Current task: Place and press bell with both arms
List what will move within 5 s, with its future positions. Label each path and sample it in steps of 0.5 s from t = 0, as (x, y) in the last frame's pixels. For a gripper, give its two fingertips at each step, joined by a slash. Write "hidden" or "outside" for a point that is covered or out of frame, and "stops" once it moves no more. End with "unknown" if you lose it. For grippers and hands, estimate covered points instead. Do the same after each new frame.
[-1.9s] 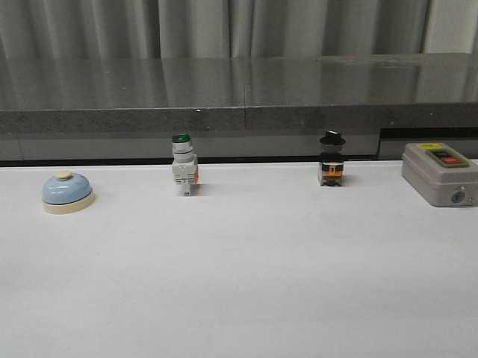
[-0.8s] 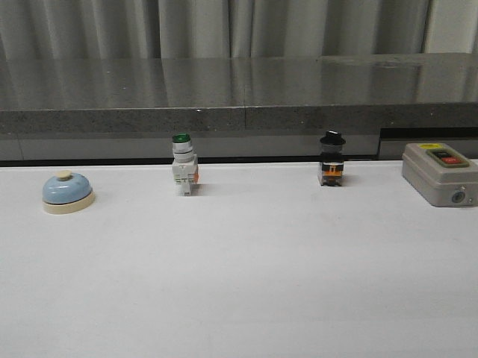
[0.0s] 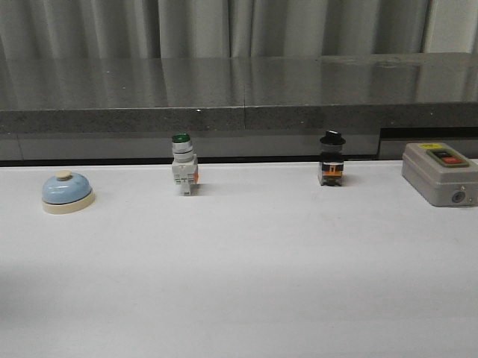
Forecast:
blue bell with cream base: (68, 192) (68, 192) (68, 192) (68, 192) (70, 192) (88, 132) (195, 161) (263, 248) stops
robot's left gripper: outside outside/(12, 92) (33, 148)/(84, 148) (47, 201)/(96, 201) (55, 206)/(88, 206) (60, 144)/(95, 144) (190, 147)/(225, 152) (246, 252)/(282, 270) (242, 253)/(298, 281) (243, 166)/(303, 181) (62, 38)/(123, 30)

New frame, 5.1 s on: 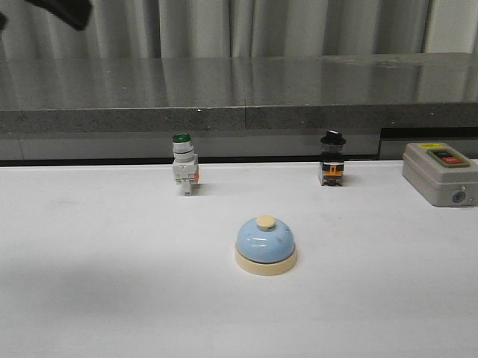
robot's left gripper: (10, 33)/(73, 24) outside outside stops

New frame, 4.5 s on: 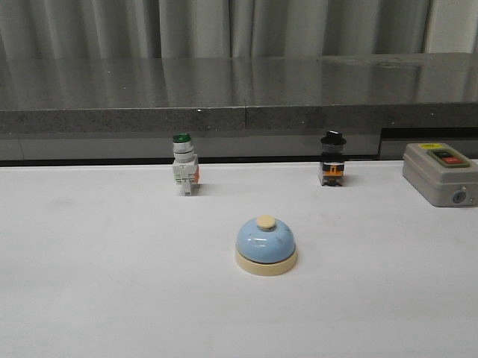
robot's right gripper: outside outside (444, 115)/(444, 115) (285, 172)/(285, 172) (271, 214)/(271, 214) (267, 196)/(267, 196) (341, 80)/(341, 80) outside outside stops

